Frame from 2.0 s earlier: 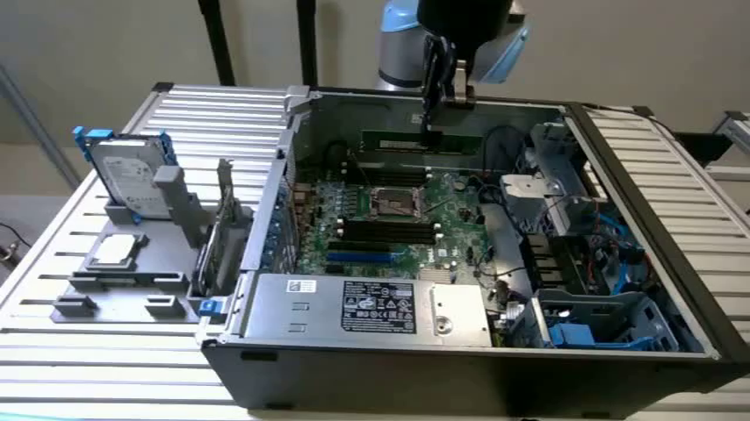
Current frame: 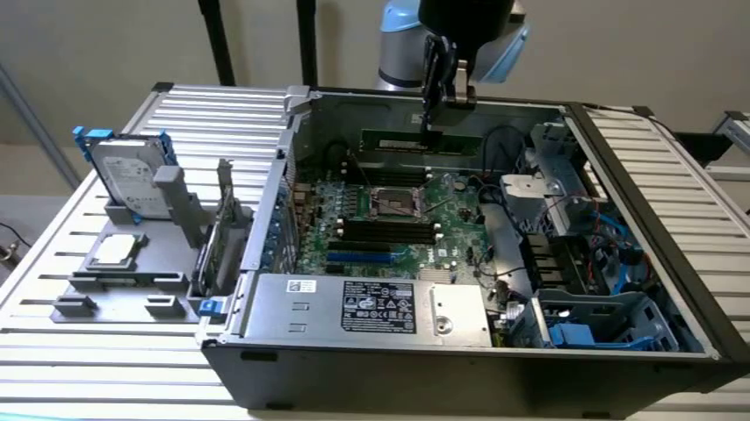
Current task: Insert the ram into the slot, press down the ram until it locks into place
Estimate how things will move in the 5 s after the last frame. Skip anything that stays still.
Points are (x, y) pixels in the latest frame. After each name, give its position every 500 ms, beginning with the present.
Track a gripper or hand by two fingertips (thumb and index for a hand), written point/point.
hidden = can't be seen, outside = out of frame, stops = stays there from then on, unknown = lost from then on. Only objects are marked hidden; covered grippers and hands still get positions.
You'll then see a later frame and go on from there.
green RAM stick: (421, 143) (421, 143) (421, 144) (423, 150) (415, 156) (410, 161) (409, 166) (407, 171) (406, 176) (405, 181) (404, 186)
black robot gripper: (431, 140)/(430, 134) (431, 140)/(430, 134) (432, 142)/(431, 136) (434, 147)/(432, 141) (426, 153)/(424, 147) (420, 159)/(419, 153) (419, 164)/(418, 158) (417, 169)/(417, 163) (416, 174)/(416, 168) (415, 179)/(414, 173) (414, 184)/(413, 179)

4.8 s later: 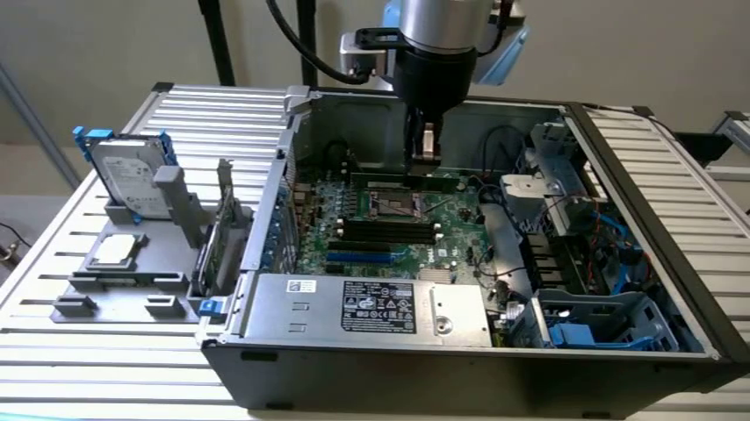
green RAM stick: (404, 184) (403, 189) (402, 194) (401, 199) (399, 203) (399, 206) (397, 210) (397, 211) stops
black strap roll: hidden hidden hidden hidden hidden (54, 88) (83, 63) (152, 51) (258, 38) (388, 25) (493, 25)
black robot gripper: (415, 182)/(414, 177) (413, 187)/(413, 182) (412, 193)/(412, 187) (410, 197)/(410, 192) (409, 201)/(409, 196) (408, 205)/(408, 199) (407, 209)/(407, 203) (407, 210)/(407, 204) stops
human hand on the left: outside outside outside outside outside outside (28, 8)/(33, 21) (119, 9)/(122, 22) (231, 6)/(230, 17) (356, 1)/(350, 8) (482, 4)/(477, 13)
human hand on the right: outside outside outside outside outside (90, 84)/(100, 89) (114, 58)/(121, 66) (176, 46)/(183, 50) outside outside outside

